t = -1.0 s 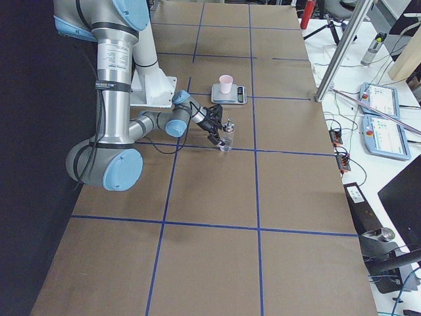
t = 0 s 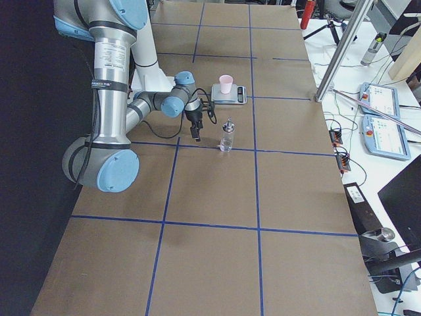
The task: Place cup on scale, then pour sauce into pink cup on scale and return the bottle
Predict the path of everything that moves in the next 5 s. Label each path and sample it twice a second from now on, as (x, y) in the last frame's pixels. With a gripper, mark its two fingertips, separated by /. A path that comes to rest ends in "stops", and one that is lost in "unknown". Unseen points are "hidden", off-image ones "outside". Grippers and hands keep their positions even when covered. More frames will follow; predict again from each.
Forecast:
robot's right gripper: (201, 129)/(199, 141) (190, 119)/(186, 132) (194, 107)/(189, 122) (209, 118)/(207, 136) (222, 154)/(224, 174) (218, 191)/(224, 213) (218, 201)/(224, 224) (215, 205)/(218, 229) (216, 204)/(217, 228) (219, 203)/(218, 227) (220, 202)/(220, 225)

